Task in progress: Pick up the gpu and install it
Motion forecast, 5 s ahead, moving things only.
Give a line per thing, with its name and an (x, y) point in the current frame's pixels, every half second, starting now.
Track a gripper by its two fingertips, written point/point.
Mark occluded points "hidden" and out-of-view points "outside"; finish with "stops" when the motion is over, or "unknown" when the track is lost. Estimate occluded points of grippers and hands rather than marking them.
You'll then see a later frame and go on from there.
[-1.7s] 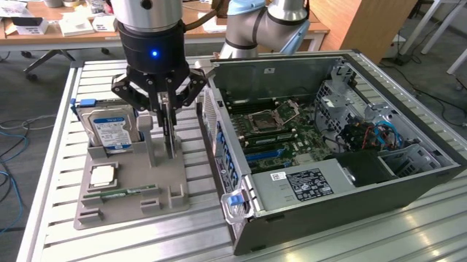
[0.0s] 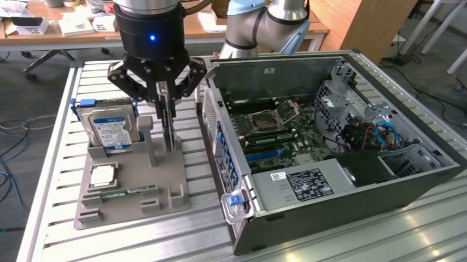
graphics card with black fan: (167, 118) (167, 112) (166, 109) (166, 106) (166, 105) (166, 104) (166, 103) (167, 103) (167, 103) stops
gripper: (173, 115)/(162, 116) (172, 110)/(162, 112) (172, 106)/(161, 107) (172, 106)/(161, 107) (171, 105)/(161, 106) (171, 103)/(160, 104) (171, 103)/(160, 104) (171, 103)/(161, 104) (173, 103)/(162, 104) stops

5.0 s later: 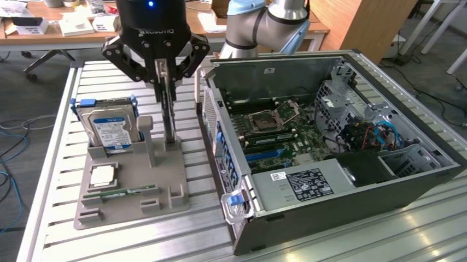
graphics card with black fan: (167, 99) (167, 98) (169, 97) (175, 96) (181, 95) (187, 94) (192, 94) (199, 93) (205, 92) (211, 91) (217, 90)
gripper: (172, 99)/(162, 100) (172, 97)/(161, 98) (174, 97)/(164, 98) (179, 96)/(169, 98) (184, 96)/(174, 97) (190, 95)/(179, 96) (196, 94)/(185, 95) (201, 93)/(191, 94) (207, 92)/(197, 93) (213, 92)/(203, 93) (219, 91)/(209, 92)

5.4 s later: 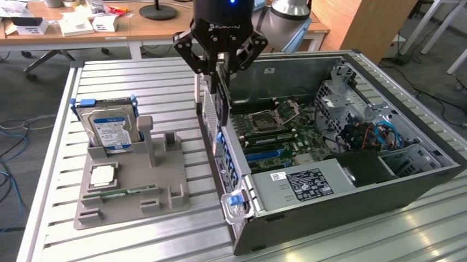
graphics card with black fan: (222, 90) (227, 88) (232, 88) (238, 87) (243, 87) (248, 86) (254, 86) (261, 85) (269, 84) (277, 83) (287, 82)
gripper: (223, 90)/(214, 91) (228, 89)/(219, 90) (233, 88)/(224, 89) (239, 88)/(229, 88) (245, 87)/(235, 87) (248, 86)/(239, 87) (253, 85)/(244, 86) (260, 84)/(251, 85) (268, 84)/(259, 84) (276, 83)/(268, 83) (286, 82)/(277, 82)

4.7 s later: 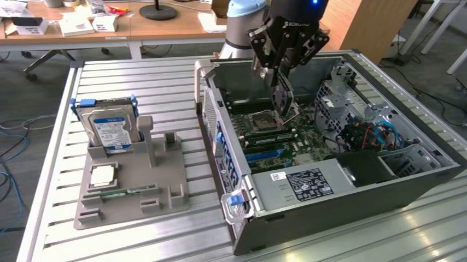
graphics card with black fan: (281, 83) (291, 82) (298, 81) (304, 80) (309, 79) (314, 79) (320, 78) (327, 77) (332, 75) (334, 75) (340, 74)
gripper: (280, 82)/(271, 83) (290, 81)/(282, 82) (300, 80)/(292, 81) (305, 79)/(297, 80) (305, 79)/(297, 80) (312, 78)/(305, 79) (322, 77)/(315, 78) (332, 76)/(324, 77) (335, 76)/(328, 76) (337, 76)/(330, 76) (344, 75)/(337, 76)

